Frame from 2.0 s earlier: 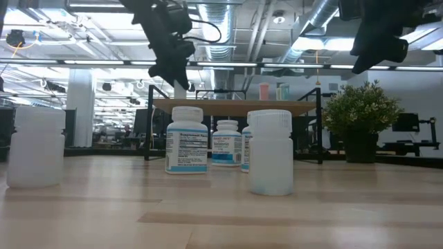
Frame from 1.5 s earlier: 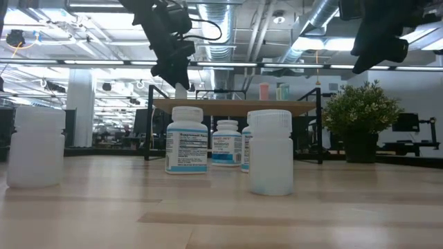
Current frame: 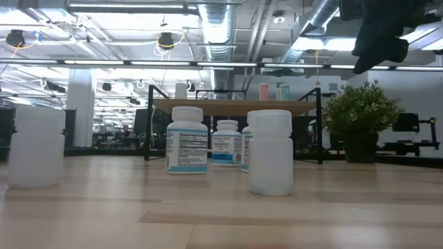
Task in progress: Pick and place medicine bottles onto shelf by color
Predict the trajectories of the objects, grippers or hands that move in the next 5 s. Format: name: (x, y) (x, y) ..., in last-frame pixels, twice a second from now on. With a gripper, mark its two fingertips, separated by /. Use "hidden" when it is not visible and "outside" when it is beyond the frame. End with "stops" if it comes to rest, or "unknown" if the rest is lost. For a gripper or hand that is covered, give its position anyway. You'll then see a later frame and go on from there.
small plain white bottle: (37, 147) (37, 147) (37, 147) (37, 147) (37, 147) (37, 147) (74, 127) (120, 102) (167, 78) (176, 77) (172, 83)
robot's left gripper: outside (67, 20)/outside (34, 78)/outside (39, 146)/outside (72, 143)/(2, 133) (70, 141)/(20, 134) (90, 97)/(78, 88) (187, 38)/(186, 31) (184, 67)/(184, 63) (180, 77)/(180, 75) (175, 80)/(175, 78)
robot's right gripper: (354, 56)/(357, 73) (359, 55)/(361, 74) (360, 54)/(361, 73) (364, 53)/(365, 73) stops

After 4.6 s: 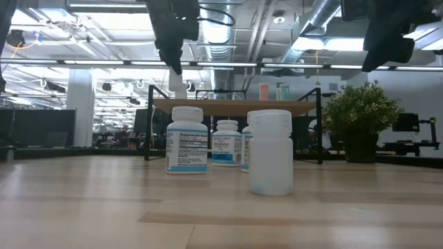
small plain white bottle: (176, 78) (172, 84) (172, 86) stops
robot's left gripper: (180, 78)/(180, 75) (176, 82)/(175, 80) (178, 87)/(178, 85) (178, 88)/(178, 84) (181, 67)/(183, 63) (174, 44)/(175, 30) (169, 7)/outside outside (230, 89)/(251, 67) (241, 117)/(262, 111) (261, 141)/(287, 141)
robot's right gripper: (365, 51)/(365, 72) (365, 51)/(365, 71) (364, 50)/(365, 71) (364, 50)/(365, 71) (364, 50)/(365, 71) (364, 50)/(365, 71) (364, 51)/(366, 72) (394, 50)/(388, 72) outside outside outside

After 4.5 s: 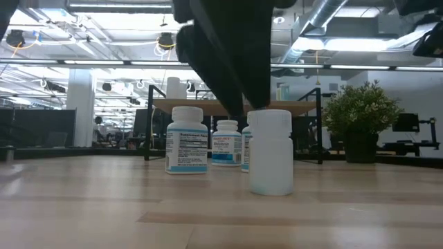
small plain white bottle: (271, 152) (270, 152) (269, 153) (263, 149) hidden (214, 57) (207, 74) (199, 91) stops
robot's left gripper: (241, 117)/(262, 111) (261, 141)/(287, 141) (272, 146)/(297, 146) (266, 96)/(278, 85) (238, 21)/(242, 11) (216, 61)/(216, 58) (207, 75)/(207, 72) (203, 92)/(203, 90) (203, 93)/(202, 91) (203, 94)/(203, 91) (215, 77)/(216, 73)
robot's right gripper: outside outside outside outside outside outside/(437, 77) (405, 65)/(404, 83) (396, 67)/(397, 85) stops

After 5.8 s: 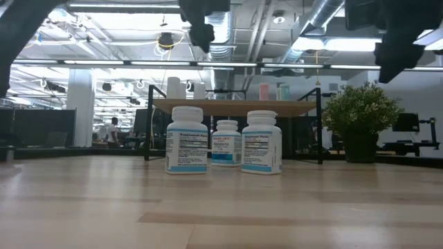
blue-labelled melatonin bottle: (227, 144) (227, 144) (227, 144) (227, 144) (227, 144) (227, 144) (223, 146) (214, 154) stops
robot's left gripper: (208, 52)/(204, 37) (149, 48)/(141, 31) (118, 48)/(112, 32) (123, 51)/(121, 40) (126, 51)/(123, 42) (123, 51)/(118, 42) (115, 19)/(110, 6) (118, 22)/(114, 10) (117, 29)/(113, 17) (124, 27)/(120, 14) (125, 24)/(121, 12)
robot's right gripper: (385, 63)/(382, 83) (308, 77)/(309, 92) (292, 59)/(290, 81) (261, 49)/(262, 65) (228, 81)/(236, 89) (223, 104)/(236, 110) (221, 120)/(235, 123) (221, 118)/(234, 122) (240, 90)/(252, 99) (268, 90)/(275, 99) (264, 99)/(275, 109)

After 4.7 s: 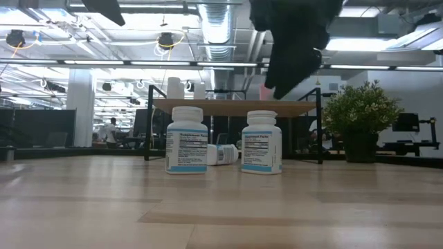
blue-labelled supplement bottle: (262, 143) (260, 143) (254, 143) (248, 143) (249, 143) (246, 121) (238, 79) (230, 71) (230, 78) (230, 86) (230, 89)
robot's right gripper: (271, 89)/(280, 100) (261, 105)/(273, 114) (249, 124)/(262, 131) (241, 120)/(246, 125) (243, 122)/(245, 128) (245, 120)/(247, 125) (224, 47)/(227, 54) (227, 58)/(231, 62) (225, 74)/(229, 77) (224, 82)/(229, 84) (224, 80)/(230, 83)

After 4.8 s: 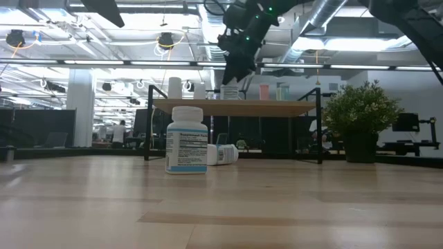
blue-labelled supplement bottle: (187, 141) (187, 141) (187, 141) (187, 141) (187, 141) (187, 141) (187, 141) (207, 101) (226, 69) (226, 69) (218, 77)
robot's left gripper: (123, 26)/(119, 15) (123, 26)/(119, 14) (122, 27)/(117, 14) (142, 46)/(134, 30) (156, 93)/(146, 83) (180, 126)/(181, 124) (193, 134)/(196, 134) (198, 124)/(202, 121) (233, 55)/(239, 49) (225, 64)/(230, 60) (219, 81)/(223, 80)
robot's right gripper: (224, 82)/(231, 85) (223, 58)/(230, 63) (265, 12)/(269, 24) outside (403, 5)/(394, 33) (406, 16)/(396, 42) stops

